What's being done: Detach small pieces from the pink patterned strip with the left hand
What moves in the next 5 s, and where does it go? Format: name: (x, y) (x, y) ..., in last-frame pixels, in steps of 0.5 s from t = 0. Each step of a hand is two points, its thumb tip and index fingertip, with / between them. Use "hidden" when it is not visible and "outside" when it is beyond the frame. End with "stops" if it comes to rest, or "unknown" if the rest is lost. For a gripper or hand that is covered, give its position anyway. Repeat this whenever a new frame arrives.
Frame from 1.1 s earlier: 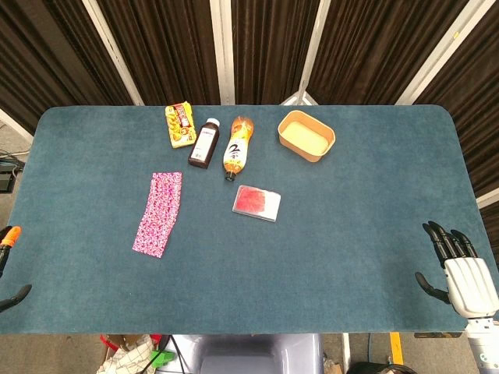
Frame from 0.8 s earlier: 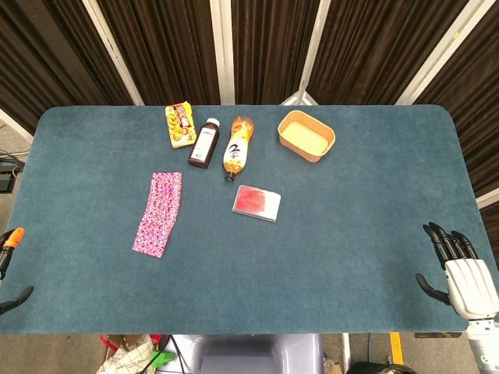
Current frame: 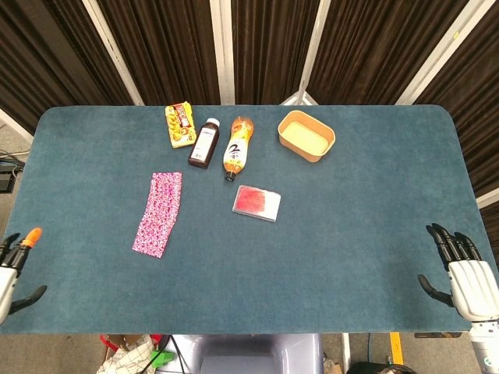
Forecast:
pink patterned card: (149, 245) (149, 245) (149, 245) (149, 245) (149, 245) (148, 249) (144, 256) (137, 260) (127, 271) (122, 276) (122, 276)
left robot hand: (45, 288)/(39, 230) (83, 267)/(98, 231) (105, 270)/(122, 242) (118, 265)/(133, 238) (131, 264)/(144, 241) (131, 267)/(144, 246) (125, 275)/(138, 254) (116, 283)/(128, 260) (106, 295)/(119, 273) (106, 295)/(119, 269) (118, 275)/(135, 243)
right robot hand: (420, 276)/(427, 227) (420, 277)/(428, 227) (423, 276)/(432, 227) (425, 275)/(435, 226) (427, 275)/(437, 225) (428, 275)/(438, 225) (427, 275)/(437, 225) (426, 275)/(437, 226) stops

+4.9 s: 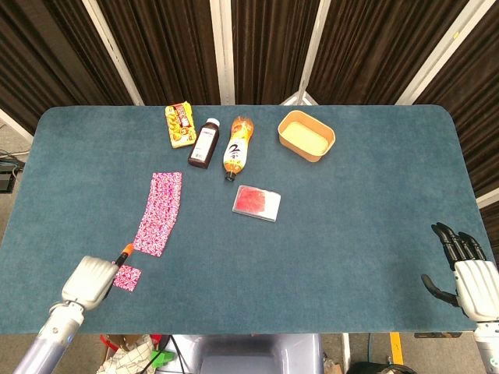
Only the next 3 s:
pink patterned card: (149, 244) (149, 244) (148, 243) (139, 242) (115, 242) (98, 244) (94, 245)
left robot hand: (114, 279)/(131, 245) (132, 264)/(147, 237) (136, 264)/(150, 241) (128, 265)/(141, 241) (103, 267)/(116, 241) (87, 267)/(100, 242) (79, 273)/(91, 235)

